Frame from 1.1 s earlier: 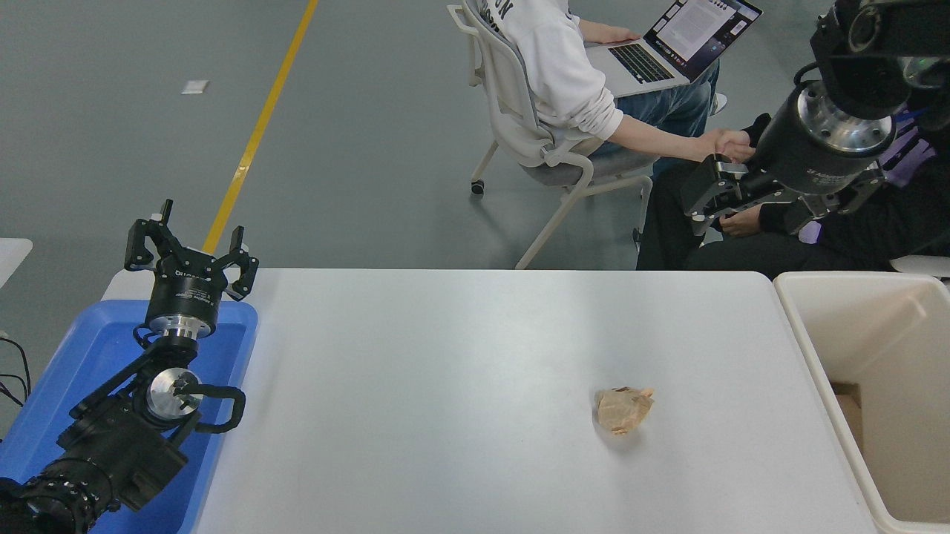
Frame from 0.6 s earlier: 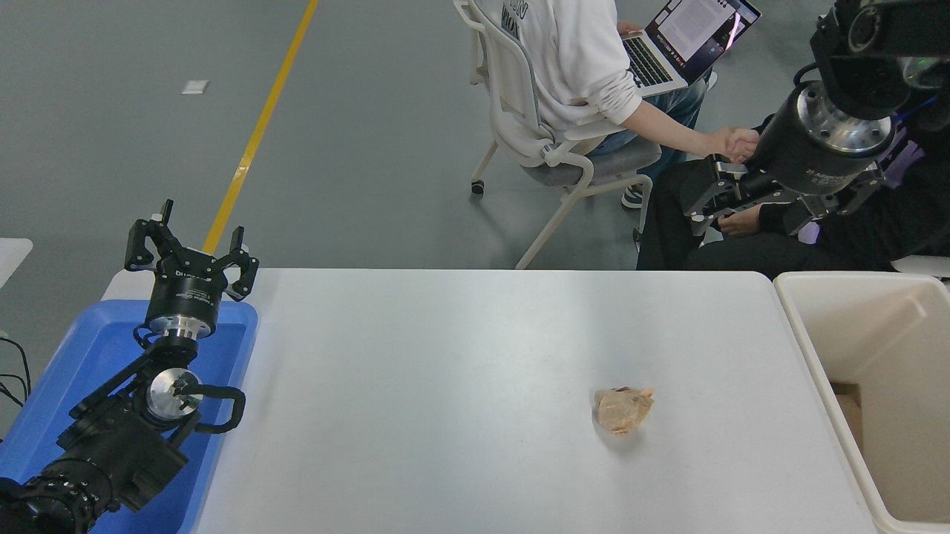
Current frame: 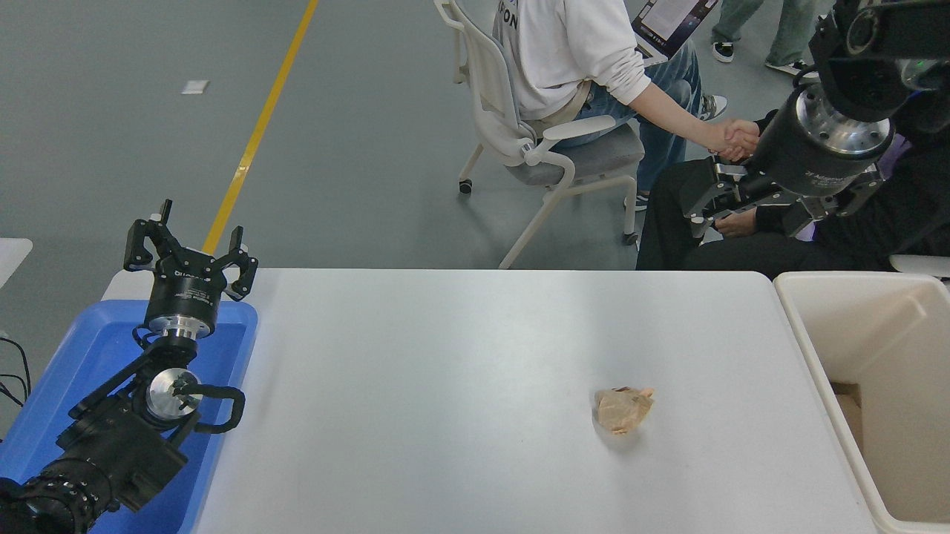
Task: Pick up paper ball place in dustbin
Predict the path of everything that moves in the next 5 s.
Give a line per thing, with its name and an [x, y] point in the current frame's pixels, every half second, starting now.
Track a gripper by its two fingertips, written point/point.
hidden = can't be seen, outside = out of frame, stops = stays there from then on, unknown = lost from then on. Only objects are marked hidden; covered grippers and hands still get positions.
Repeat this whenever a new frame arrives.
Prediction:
crumpled brown paper ball: [623, 409] [623, 409] [623, 409] [623, 409] [623, 410] [622, 411] [626, 409] [652, 387] [669, 357] [682, 273] [762, 238]
robot's right gripper: [703, 227]/[789, 227] [705, 249]/[789, 249] [665, 333]/[737, 338] [629, 373]/[691, 379] [599, 394]/[656, 404] [605, 409]/[646, 415] [618, 413]/[618, 413] [643, 388]/[643, 388] [659, 365]/[659, 365] [661, 273]/[661, 273] [719, 234]/[719, 234]

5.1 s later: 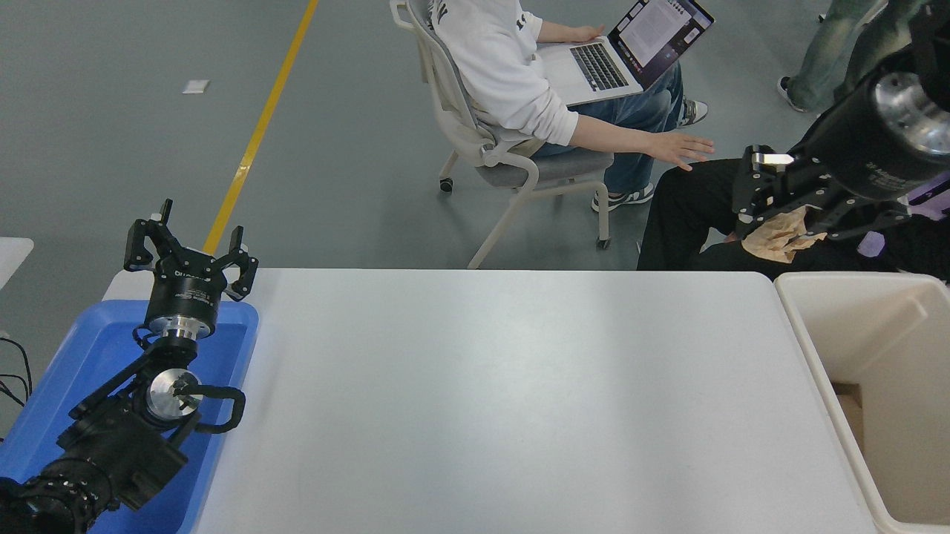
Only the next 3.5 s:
crumpled brown paper ball: [781, 234] [871, 248] hidden [932, 381] [913, 394] [900, 403] hidden hidden
robot's right gripper: [746, 235]/[746, 235] [917, 265]/[917, 265] outside [933, 374]/[933, 374] [904, 359]/[943, 389] [923, 349]/outside [911, 338]/outside [866, 310]/[935, 347]

